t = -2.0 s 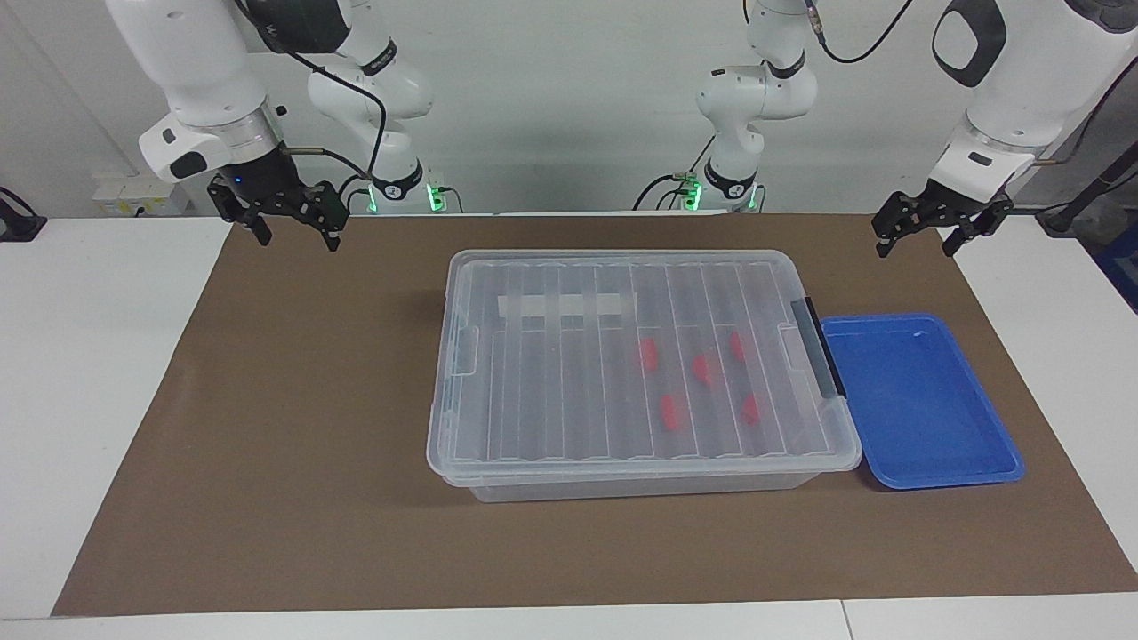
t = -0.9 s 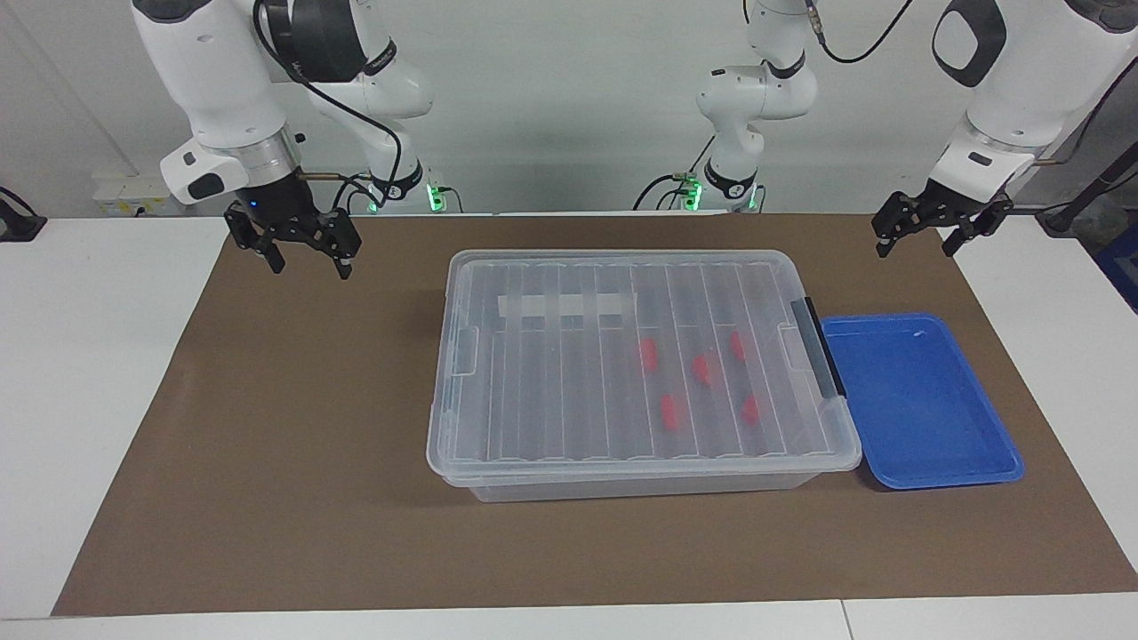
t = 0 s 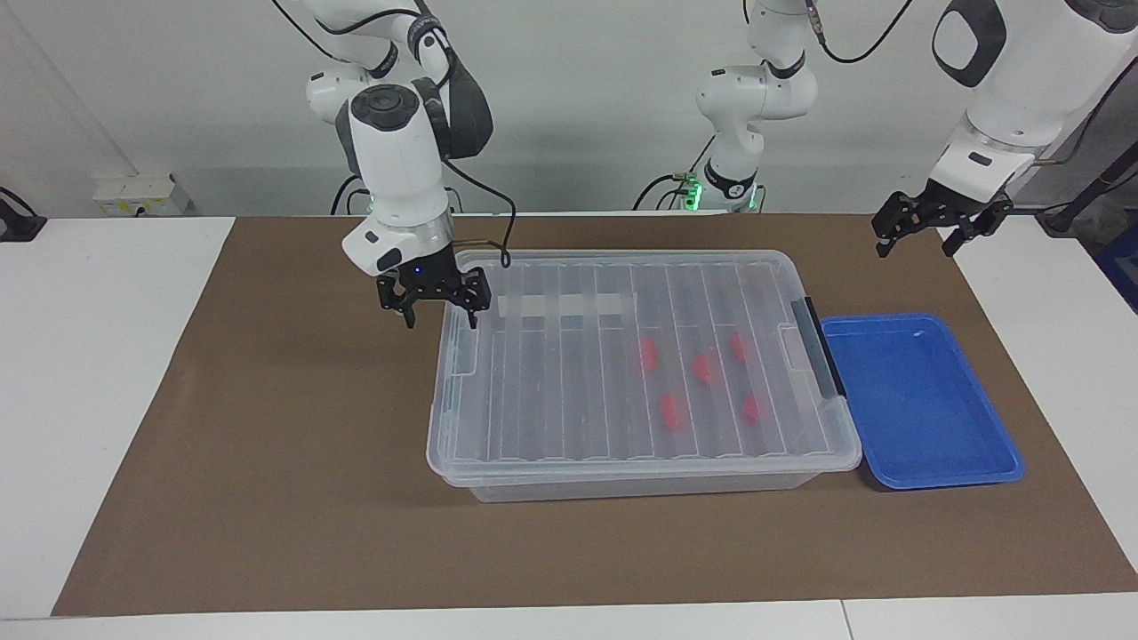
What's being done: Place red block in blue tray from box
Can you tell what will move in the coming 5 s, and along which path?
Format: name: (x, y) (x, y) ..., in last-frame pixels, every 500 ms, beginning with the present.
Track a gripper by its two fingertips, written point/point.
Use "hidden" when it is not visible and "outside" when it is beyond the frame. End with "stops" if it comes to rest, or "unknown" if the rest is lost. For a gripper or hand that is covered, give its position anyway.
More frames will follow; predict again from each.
clear plastic box lid: (628, 357) (628, 357) (616, 357) (567, 359) (538, 359) (499, 361) (486, 361) stops
red block: (706, 370) (706, 370) (706, 370) (706, 370) (706, 370) (706, 370) (706, 370) (708, 371) (711, 372) (714, 370) (780, 324)
robot's left gripper: (887, 252)/(948, 250) (887, 252)/(948, 250) (885, 251)/(946, 250) (878, 251)/(938, 249) (788, 275)/(840, 260) (748, 365)/(790, 345) (710, 383)/(747, 362) (694, 384)/(731, 365) (695, 383)/(721, 371) (717, 371)/(731, 363) (806, 309)/(824, 301)
robot's right gripper: (414, 323)/(471, 324) (405, 321)/(460, 323) (387, 318)/(442, 322) (342, 322)/(399, 320) (303, 328)/(360, 318) (277, 326)/(334, 312) (261, 326)/(319, 311) (259, 326)/(317, 311) (270, 309)/(331, 301) (290, 291)/(351, 292) (283, 261)/(345, 267)

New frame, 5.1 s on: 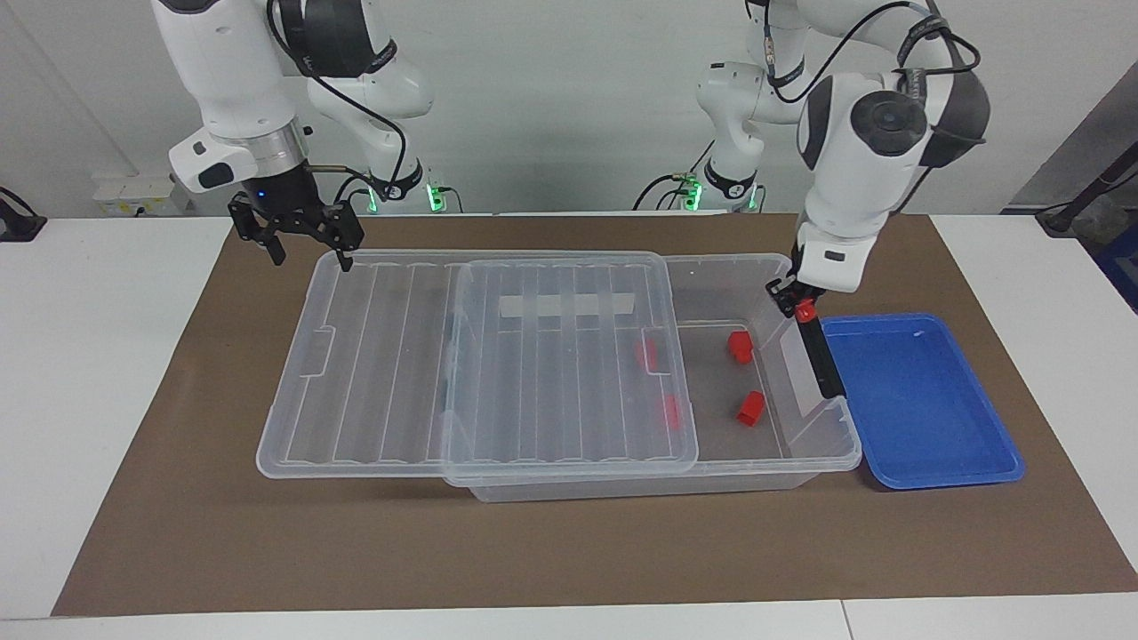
red block: (804, 308) (901, 343) (923, 363) (910, 376) (903, 382) stops
robot's left gripper: (839, 308)/(858, 301) (937, 337)/(958, 335) (904, 368)/(923, 367) (898, 380)/(916, 380) (890, 388)/(908, 388) (889, 391)/(907, 391) (879, 389)/(918, 390) (915, 361)/(961, 363) (914, 291)/(972, 295) (890, 240)/(950, 247) (866, 232)/(927, 241)

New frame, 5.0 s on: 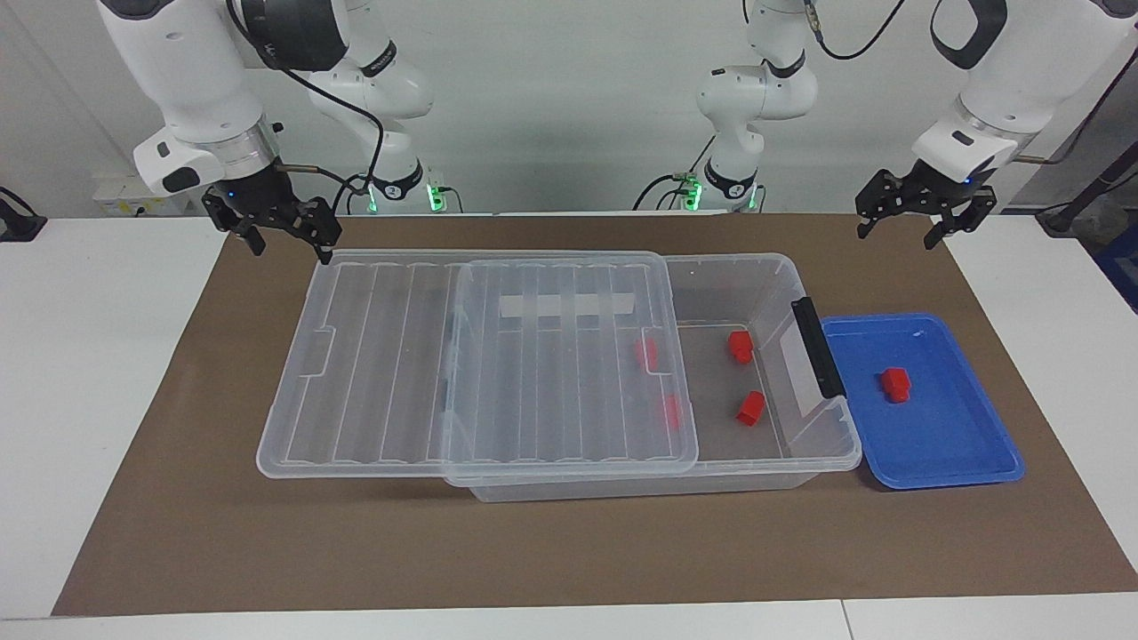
clear plastic box lid: (484, 361) (484, 361) (484, 361) (484, 361) (485, 361) (497, 361) (541, 359) (588, 359) (620, 358) stops
robot's right gripper: (263, 249)/(325, 258) (267, 283)/(290, 287) (243, 316)/(243, 316) (258, 331)/(259, 331) (284, 339)/(284, 339) (303, 338)/(304, 338) (350, 332)/(351, 332) (400, 324)/(401, 323) (434, 315)/(434, 315) (437, 314)/(438, 314) (398, 306)/(399, 306)

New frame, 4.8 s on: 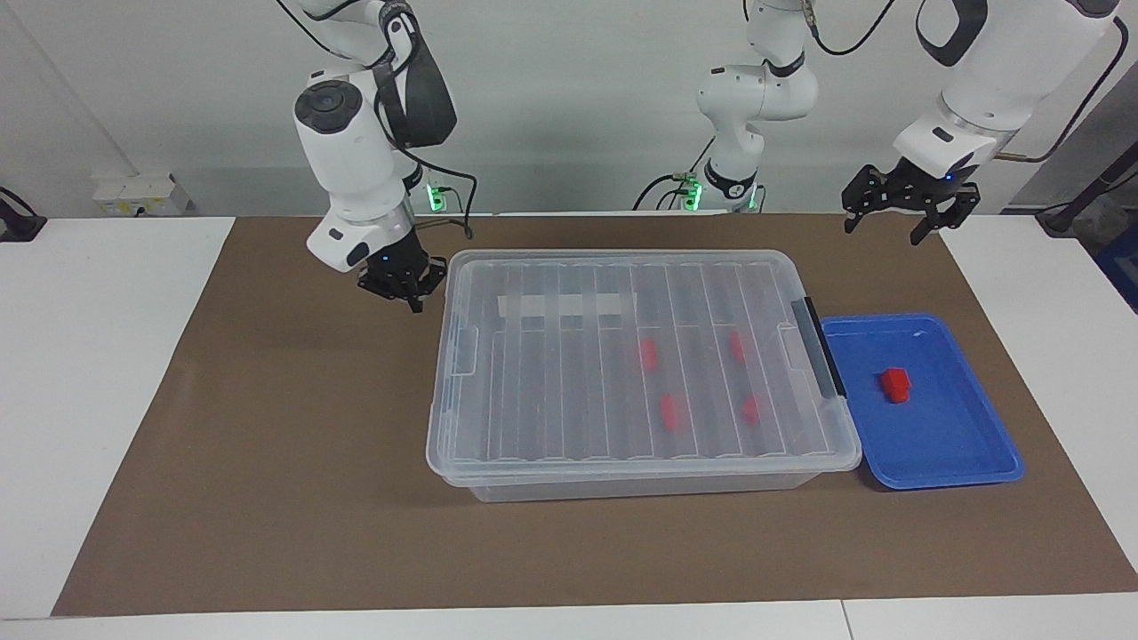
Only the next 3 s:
robot's right gripper: (422, 309)/(422, 309) (370, 302)/(378, 302) (306, 270)/(359, 275) (263, 234)/(325, 244) stops

